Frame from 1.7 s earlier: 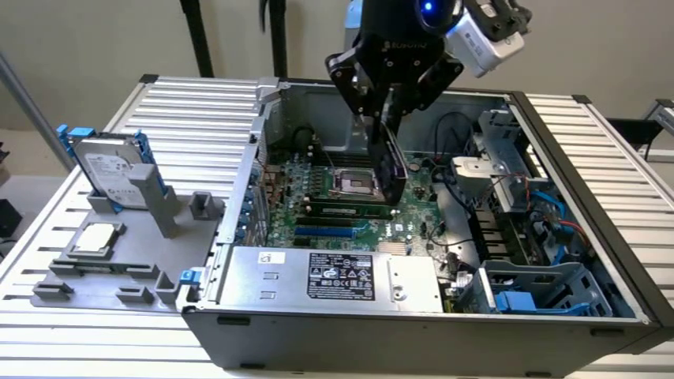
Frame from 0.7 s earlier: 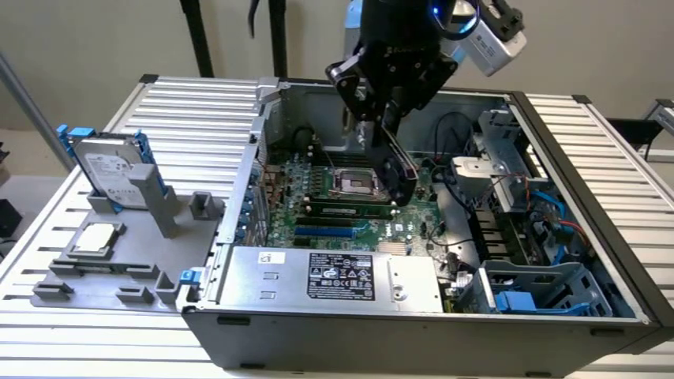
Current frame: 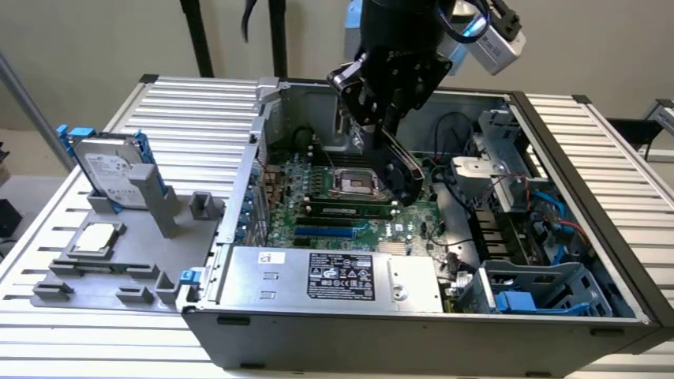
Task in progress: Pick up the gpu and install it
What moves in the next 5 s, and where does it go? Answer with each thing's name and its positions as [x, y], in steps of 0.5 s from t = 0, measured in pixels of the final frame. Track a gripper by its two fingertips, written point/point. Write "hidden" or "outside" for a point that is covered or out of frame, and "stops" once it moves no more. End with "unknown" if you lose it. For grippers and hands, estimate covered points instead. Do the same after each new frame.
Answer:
graphics card with black cooler: [381, 152] [380, 152] [379, 153] [378, 153] [376, 155] [375, 157] [374, 159] [373, 160] [373, 162] stops
gripper: [384, 139]/[372, 143] [383, 140]/[372, 145] [382, 141]/[372, 147] [381, 143]/[371, 149] [380, 144]/[371, 151] [378, 146]/[372, 153] [377, 148]/[372, 156] [376, 150]/[372, 158] [375, 152]/[372, 160] [374, 154]/[372, 163] [373, 157]/[372, 166]

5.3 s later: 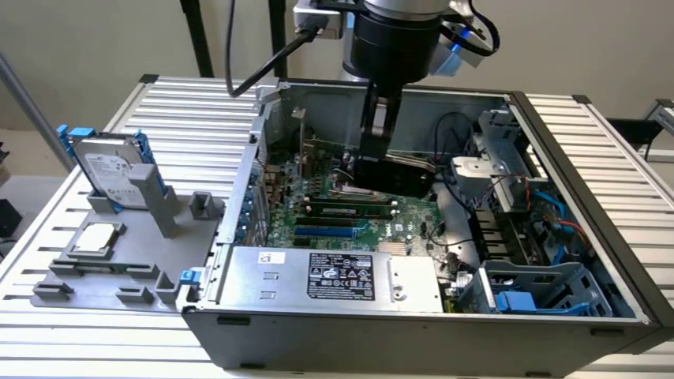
graphics card with black cooler: [368, 168] [357, 173] [347, 177] [338, 181] [335, 185] [334, 187] [333, 191] [331, 195] [329, 199] [326, 202] [325, 205]
gripper: [369, 159]/[368, 168] [359, 163]/[357, 173] [348, 169]/[346, 178] [339, 173]/[338, 183] [336, 177]/[334, 186] [335, 180]/[335, 189] [335, 184]/[334, 194] [333, 188]/[333, 198] [331, 192]/[330, 201] [328, 195]/[328, 204] [327, 198]/[326, 208]

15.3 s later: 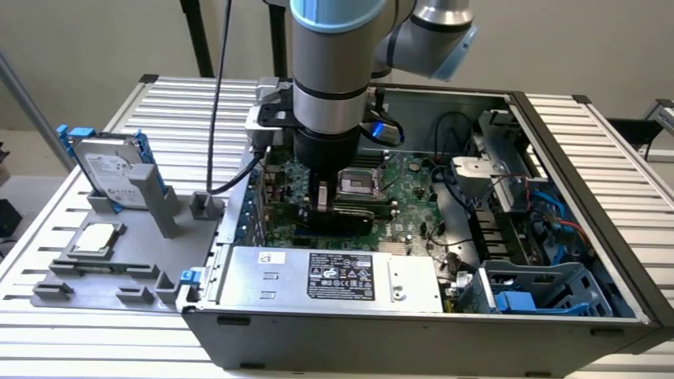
gripper: [321, 211]/[321, 223] [321, 207]/[321, 224] [321, 205]/[321, 222] [321, 202]/[321, 219] [321, 200]/[321, 217] [321, 200]/[321, 217] [321, 197]/[321, 214] [322, 192]/[321, 209] [322, 185]/[321, 202] [322, 186]/[321, 198] [322, 192]/[322, 194]

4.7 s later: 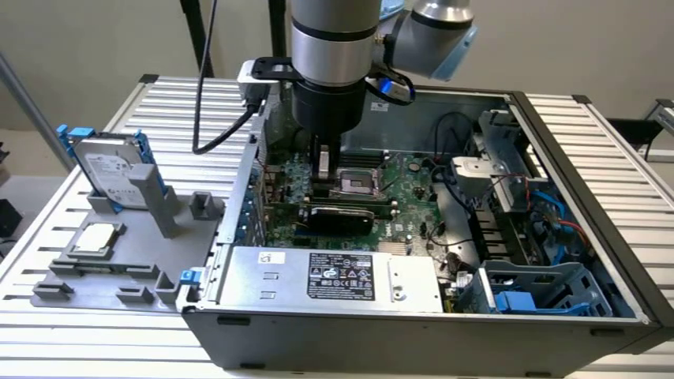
gripper: [322, 188]/[321, 196] [322, 194]/[322, 194] [321, 197]/[321, 198] [320, 201]/[320, 201] [319, 205]/[319, 205] [318, 208]/[318, 209] [318, 206]/[318, 207] [319, 199]/[319, 200] [312, 199]/[312, 199] [298, 198]/[298, 198] [287, 196]/[287, 196]

